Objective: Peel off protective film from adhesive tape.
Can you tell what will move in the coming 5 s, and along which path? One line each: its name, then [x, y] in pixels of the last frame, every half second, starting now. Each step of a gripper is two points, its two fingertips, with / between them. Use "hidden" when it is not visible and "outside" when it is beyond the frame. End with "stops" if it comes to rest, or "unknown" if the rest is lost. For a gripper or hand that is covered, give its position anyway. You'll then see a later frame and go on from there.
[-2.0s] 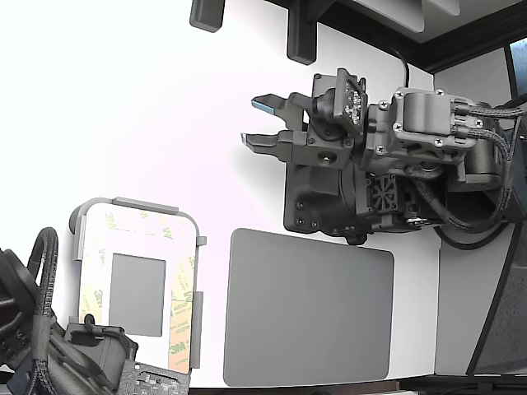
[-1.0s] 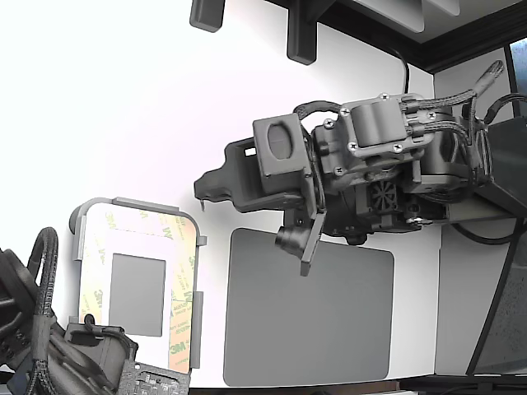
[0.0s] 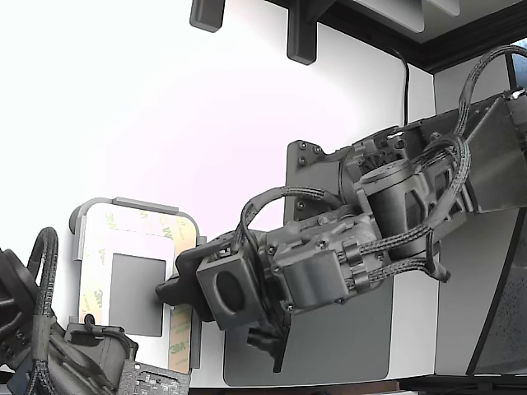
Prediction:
right gripper: [156, 291]/[161, 294] [151, 313]/[156, 314] [151, 337]/[156, 337] [149, 343]/[154, 344] [148, 349]/[152, 350] [148, 352]/[152, 353] stops

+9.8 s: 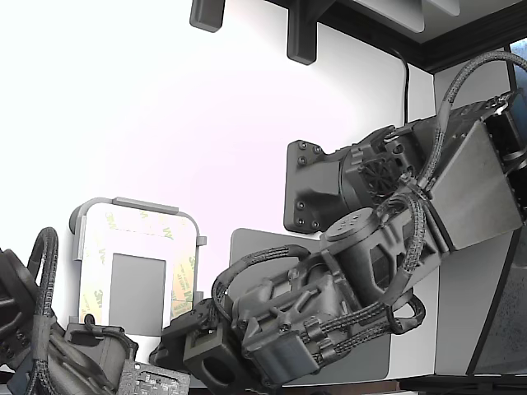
right gripper: [150, 358]/[154, 358] [151, 358]/[155, 358] [153, 358]/[157, 358] [155, 359]/[158, 358] [156, 358]/[160, 358] [157, 358]/[161, 357] [158, 357]/[161, 356] [157, 354]/[160, 354] [156, 351]/[159, 351] [154, 347]/[157, 346] [158, 345]/[161, 334]

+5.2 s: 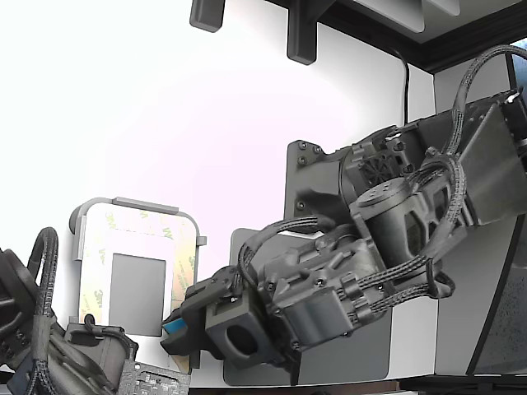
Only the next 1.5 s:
right gripper: [161, 345]/[163, 327] [211, 275]/[216, 258] [249, 143]/[244, 169] [254, 101]/[247, 139]

